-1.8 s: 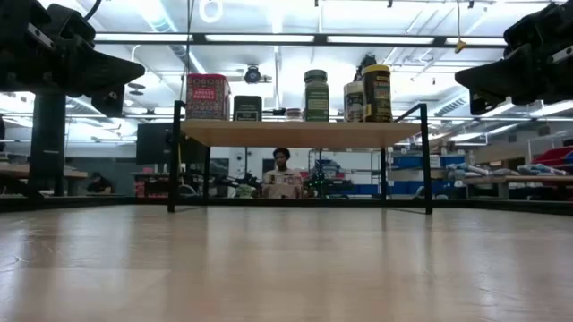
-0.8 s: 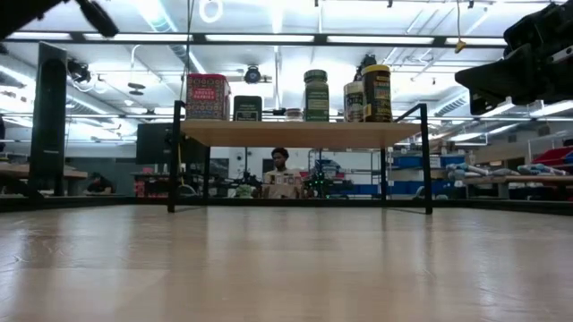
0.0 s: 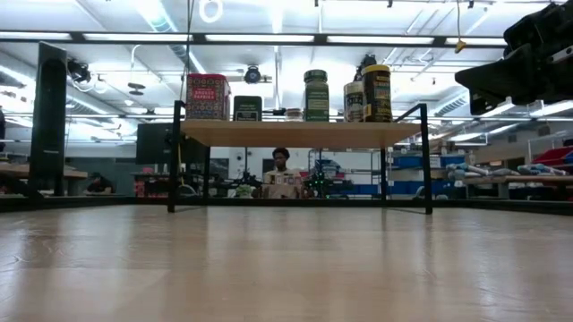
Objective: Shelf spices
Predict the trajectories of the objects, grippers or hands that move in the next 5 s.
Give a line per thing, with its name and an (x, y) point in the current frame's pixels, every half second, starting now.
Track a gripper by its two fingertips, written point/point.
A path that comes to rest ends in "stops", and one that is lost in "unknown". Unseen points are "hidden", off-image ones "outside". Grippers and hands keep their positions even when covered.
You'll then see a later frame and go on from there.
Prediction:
red smoked paprika tin: (208, 98) (208, 98) (208, 98) (208, 98) (208, 98) (211, 99) (215, 99) stops
robot's left gripper: outside (189, 23)/(183, 16) (203, 56)/(198, 57) (202, 62)/(196, 59) (203, 63)/(197, 58) (198, 84)/(194, 84) (201, 81)/(198, 80) (216, 60)/(219, 57) (211, 85)/(219, 82) (217, 103)/(223, 103) (217, 103)/(219, 103)
robot's right gripper: (455, 79)/(454, 79) (455, 79)/(454, 79) (455, 79)/(454, 79) (455, 79)/(454, 79) outside outside outside outside outside stops

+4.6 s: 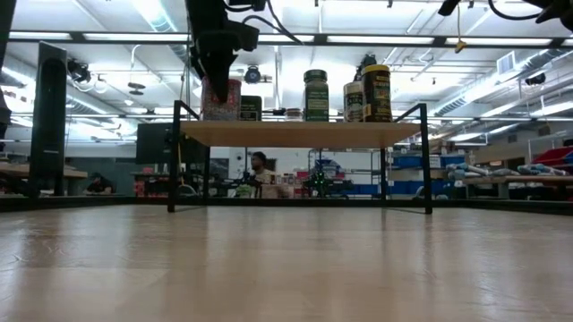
red smoked paprika tin: (221, 99) (218, 98) (251, 51) (249, 70) (223, 142) (206, 178) (199, 182) stops
robot's left gripper: (217, 103)/(223, 103) (216, 101)/(218, 100) (250, 46)/(253, 34) (247, 78)/(242, 64) (223, 149)/(213, 150) (205, 181)/(195, 179) (208, 180)/(189, 178) (241, 58)/(230, 40) (203, 8)/(208, 5) (196, 7)/(204, 8) outside
robot's right gripper: outside outside outside outside outside outside outside outside outside outside (368, 13)/(380, 31)

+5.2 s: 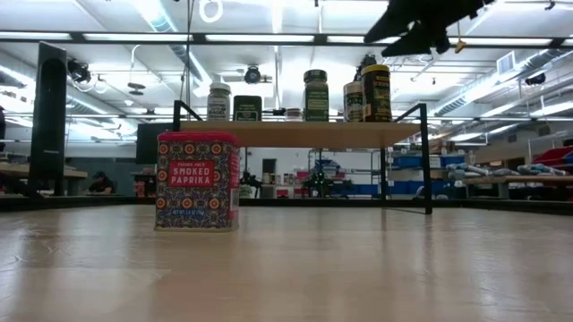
dark canister with yellow lid: (377, 94) (377, 94) (377, 94) (372, 95) (356, 95) (354, 97) stops
robot's right gripper: (364, 41)/(381, 54) (363, 57)/(383, 65) (359, 66)/(382, 75) (358, 72)/(374, 80) (356, 63)/(368, 70) (360, 32)/(365, 38) (355, 39)/(376, 55) (346, 62)/(369, 72) (341, 75)/(365, 83) (338, 85)/(361, 92) (338, 89)/(361, 95)

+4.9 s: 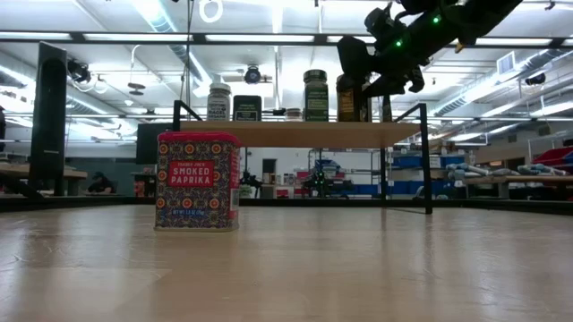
dark canister with yellow lid: (350, 98) (351, 98) (350, 98) (349, 96) (359, 90) (374, 79) (382, 123) (366, 155) (364, 161) (361, 167) (360, 171)
robot's left gripper: (179, 2)/(195, 0) (179, 2)/(195, 0) (179, 2)/(195, 0) (179, 2)/(195, 0) (180, 2)/(196, 0) (180, 2)/(196, 0) (180, 2)/outside (180, 3)/outside (180, 3)/outside (189, 8)/(203, 5) (191, 10)/(206, 11)
robot's right gripper: (337, 89)/(361, 95) (337, 90)/(359, 96) (333, 88)/(352, 95) (332, 88)/(348, 94) (335, 79)/(350, 85) (358, 46)/(368, 60) (359, 101)/(366, 111) (344, 127)/(355, 136) (341, 119)/(354, 132) (326, 75)/(338, 90) (334, 23)/(354, 34)

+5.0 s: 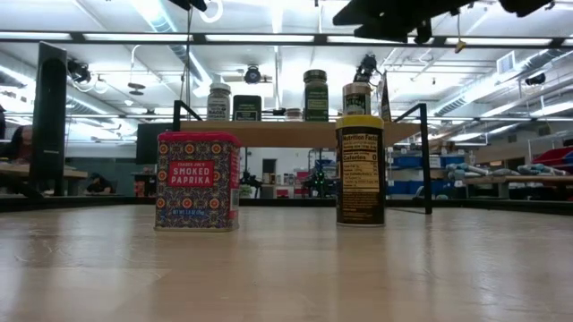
green oregano jar: (316, 96) (316, 96) (316, 96) (315, 96) (312, 91) (317, 74) (342, 75) (377, 114) (411, 154) (425, 173) (426, 174)
robot's right gripper: (334, 23)/(354, 34) (316, 49)/(337, 63) (298, 74)/(319, 87) (298, 78)/(311, 85) (297, 71)/(311, 77) (291, 36)/(305, 47) (333, 26)/(351, 36) (372, 67)/(389, 76) (391, 137)/(405, 141) (392, 141)/(405, 148) (392, 140)/(406, 148)

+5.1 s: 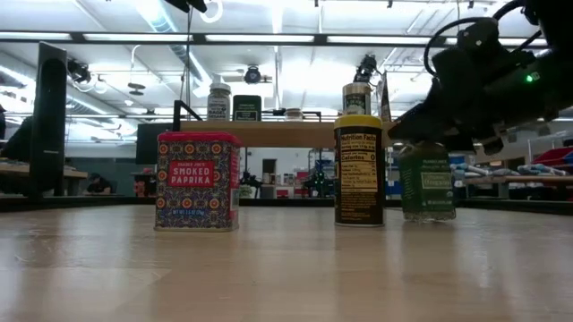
white-labelled spice jar: (218, 102) (218, 102) (218, 102) (218, 102) (218, 102) (218, 102) (218, 102) (218, 102) (215, 100) (214, 72) (210, 41)
robot's left gripper: (190, 12)/(206, 12) (190, 12)/(206, 12) (196, 18)/(212, 18) (202, 39)/(218, 43) (219, 53)/(226, 53) (216, 64)/(225, 57) (222, 97)/(234, 93) (224, 109)/(233, 105) (219, 107)/(225, 105) (219, 70)/(224, 64) (220, 30)/(219, 17)
robot's right gripper: (387, 133)/(404, 145) (371, 70)/(387, 88) (375, 18)/(394, 29) (379, 35)/(400, 34) (376, 26)/(394, 25) (371, 10)/(388, 10) stops

